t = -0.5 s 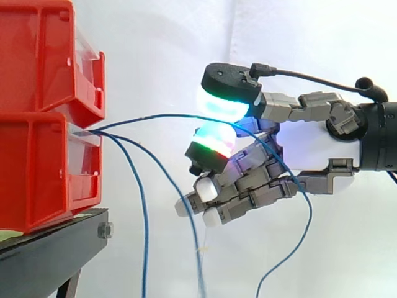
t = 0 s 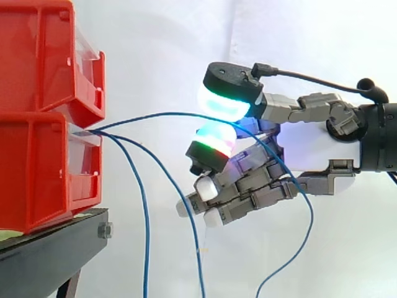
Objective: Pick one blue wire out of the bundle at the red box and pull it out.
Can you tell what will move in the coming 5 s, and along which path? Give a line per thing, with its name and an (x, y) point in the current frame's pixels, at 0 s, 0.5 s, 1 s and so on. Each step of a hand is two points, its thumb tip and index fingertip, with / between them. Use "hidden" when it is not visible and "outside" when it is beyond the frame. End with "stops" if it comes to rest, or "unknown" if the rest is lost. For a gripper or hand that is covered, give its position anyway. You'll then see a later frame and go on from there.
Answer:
blue wire: (259, 140) (264, 137) (269, 135) (273, 133) (275, 132) (272, 134) (267, 142) (268, 145) (268, 145) (269, 143) (271, 141)
five-fingered robot hand: (220, 111)/(219, 128) (226, 110)/(225, 127) (232, 109)/(231, 125) (237, 108)/(237, 124) (239, 108)/(241, 125) (243, 106)/(240, 127) (249, 107)/(235, 131) (250, 115)/(234, 132) (249, 119)/(233, 131) (249, 117)/(234, 129) (249, 115)/(234, 127)

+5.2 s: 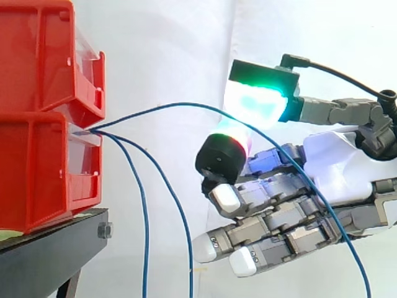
blue wire: (272, 141) (270, 131) (268, 122) (265, 112) stops
five-fingered robot hand: (249, 114)/(234, 127) (270, 115)/(254, 128) (290, 115)/(274, 130) (311, 116)/(295, 131) stops

